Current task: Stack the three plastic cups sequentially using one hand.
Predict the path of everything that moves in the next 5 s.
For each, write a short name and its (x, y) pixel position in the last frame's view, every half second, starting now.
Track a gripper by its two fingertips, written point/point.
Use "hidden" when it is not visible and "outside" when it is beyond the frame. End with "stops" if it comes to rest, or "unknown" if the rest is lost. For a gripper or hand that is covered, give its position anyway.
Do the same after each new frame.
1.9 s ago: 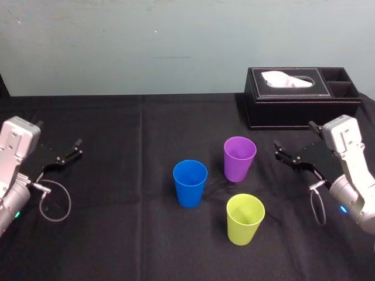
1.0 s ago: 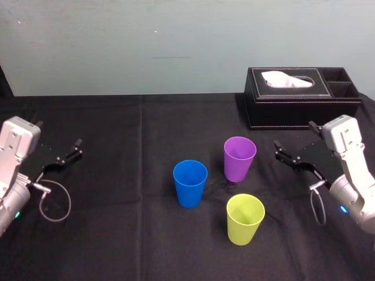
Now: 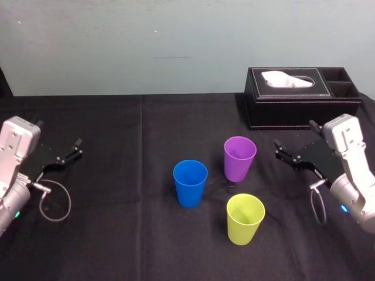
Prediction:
robot's right gripper: (275, 138)/(307, 121) (281, 131)/(313, 112) (288, 145)/(318, 120) (291, 172)/(313, 143) (289, 199)/(308, 166) (274, 229)/(289, 194) (264, 237)/(279, 202) (256, 240)/(270, 205) (250, 238)/(264, 205) (242, 236)/(257, 203) (236, 232)/(251, 200)

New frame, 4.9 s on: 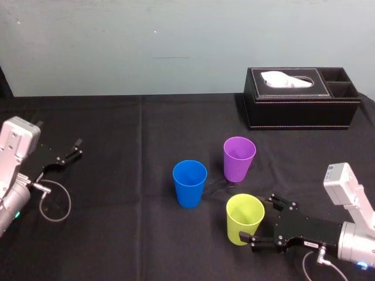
lime green plastic cup: (244, 219) (244, 219) (244, 218) (244, 218) (248, 203) (248, 176) (224, 148) (203, 144) (195, 149) (193, 151) (193, 152)
robot's right gripper: (237, 232)/(252, 200) (232, 231)/(247, 199) (233, 227)/(245, 202) (234, 226)/(245, 203) (236, 221)/(247, 198) (240, 181)/(254, 159) (209, 153)/(224, 131) (189, 150)/(203, 128) (182, 156)/(197, 135) (180, 158)/(195, 137) (181, 160)/(195, 139)

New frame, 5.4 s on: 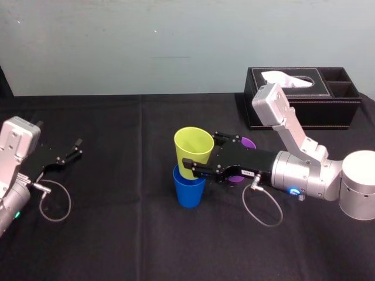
lime green plastic cup: (193, 153) (191, 156) (189, 160) (189, 166) (190, 179) stops
robot's right gripper: (181, 159)/(196, 138) (179, 161)/(194, 140) (177, 166)/(191, 145) (177, 169)/(191, 148) (175, 173)/(194, 144) (176, 172)/(195, 144) (205, 159)/(226, 132) (237, 163)/(259, 138) (248, 177)/(270, 155) (246, 184)/(268, 163) (239, 181)/(260, 160)

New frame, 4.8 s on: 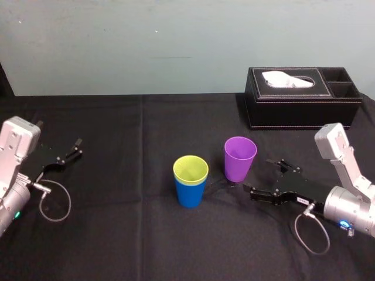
purple plastic cup: (238, 159) (238, 159) (238, 159) (238, 159) (237, 159) (237, 159) (237, 159) (240, 156) (244, 147) (243, 134) (226, 131)
robot's right gripper: (242, 182)/(264, 162) (236, 176)/(257, 156) (230, 170)/(252, 150) (227, 167)/(248, 147) (224, 166)/(246, 146) (227, 163)/(243, 148) (227, 162)/(243, 148) (229, 161)/(245, 146) (241, 151)/(258, 137) (238, 137)/(255, 121) (215, 135)/(232, 117)

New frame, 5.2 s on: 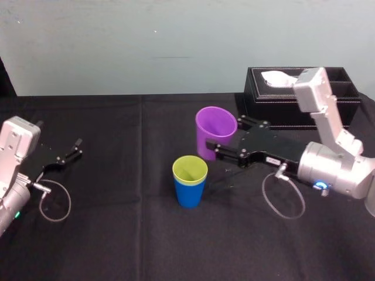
purple plastic cup: (214, 132) (197, 140) (192, 145) (192, 148) (193, 150) (193, 152) (193, 154) (192, 156) (191, 157) (191, 164) (191, 174)
robot's right gripper: (203, 139)/(220, 120) (186, 148)/(201, 128) (182, 154)/(197, 133) (182, 155)/(197, 135) (184, 157)/(199, 137) (185, 158)/(200, 138) (184, 160)/(199, 140) (182, 164)/(197, 145) (182, 165)/(197, 145) (181, 167)/(200, 142) (180, 168)/(201, 141)

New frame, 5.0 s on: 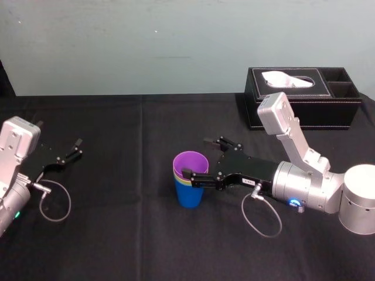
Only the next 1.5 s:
robot's right gripper: (180, 168)/(201, 141) (215, 158)/(238, 134) (242, 160)/(267, 139) (245, 163)/(269, 142)

